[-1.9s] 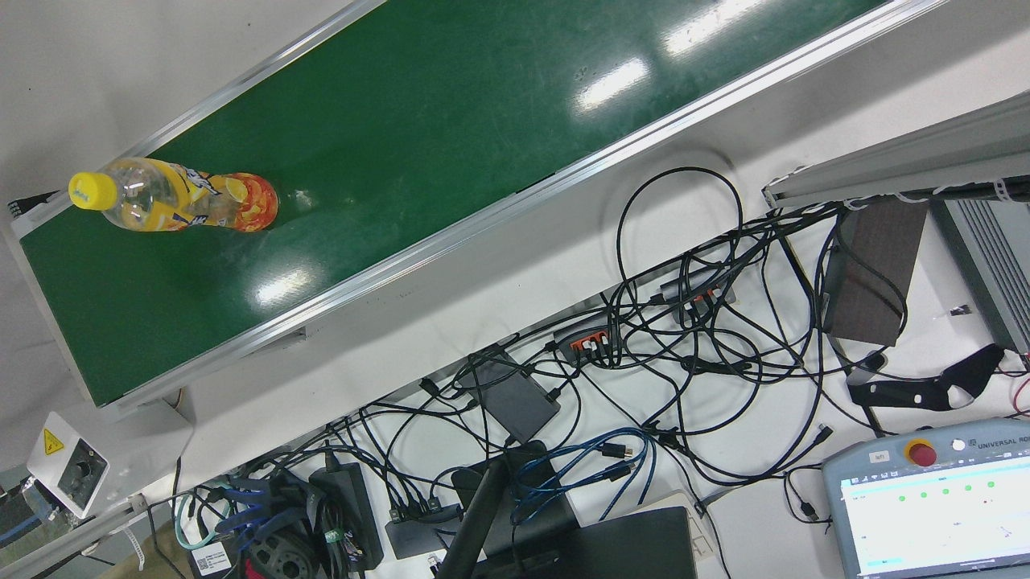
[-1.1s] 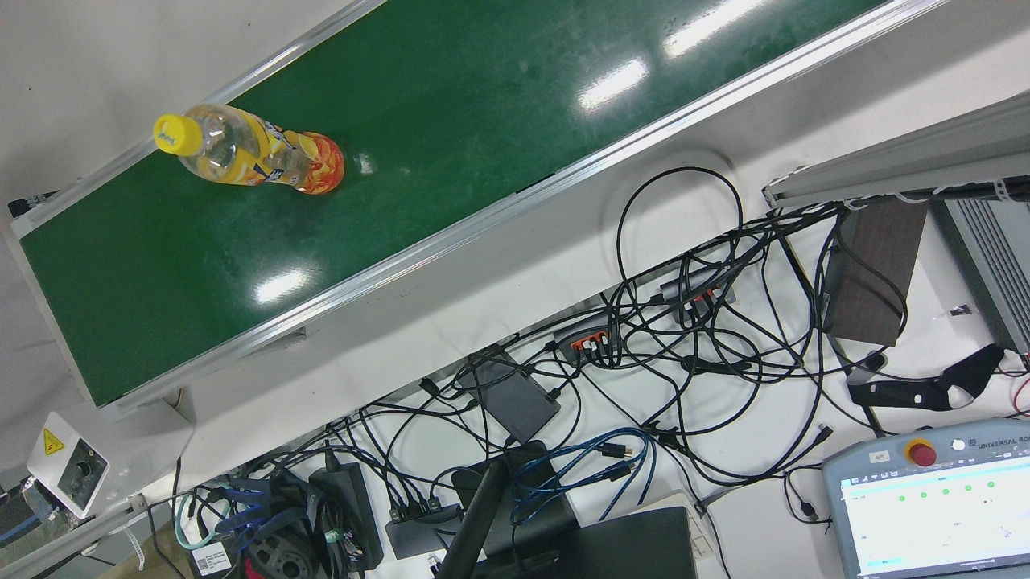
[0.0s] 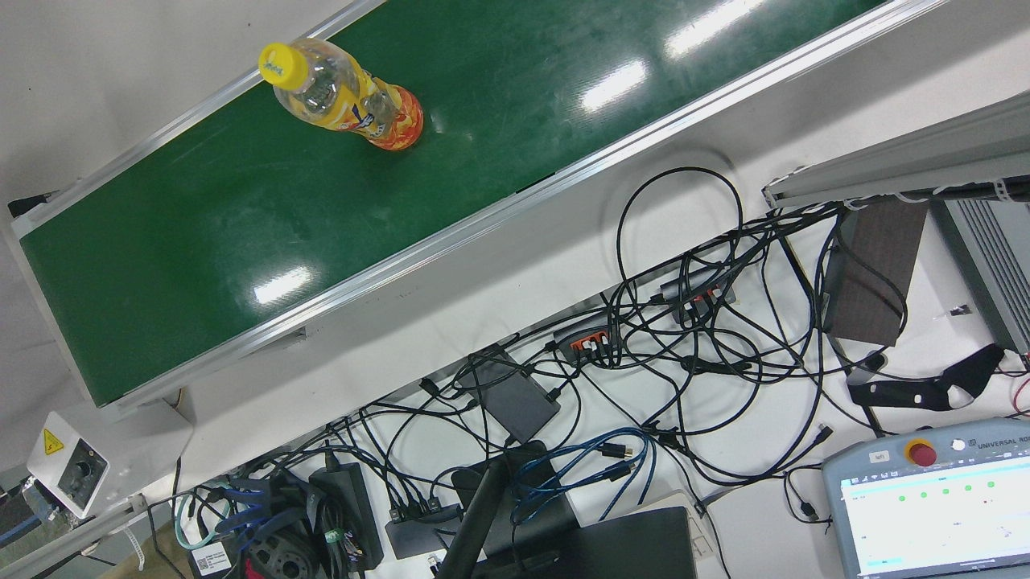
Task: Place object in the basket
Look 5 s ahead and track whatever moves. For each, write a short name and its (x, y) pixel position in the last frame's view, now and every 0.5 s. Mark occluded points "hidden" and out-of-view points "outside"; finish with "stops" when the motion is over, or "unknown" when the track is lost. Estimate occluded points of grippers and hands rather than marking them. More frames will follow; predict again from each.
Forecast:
plastic drink bottle with yellow cap: (343, 97) (387, 72) (432, 48) (457, 34) (499, 26) (562, 15) (624, 5) hidden hidden hidden hidden

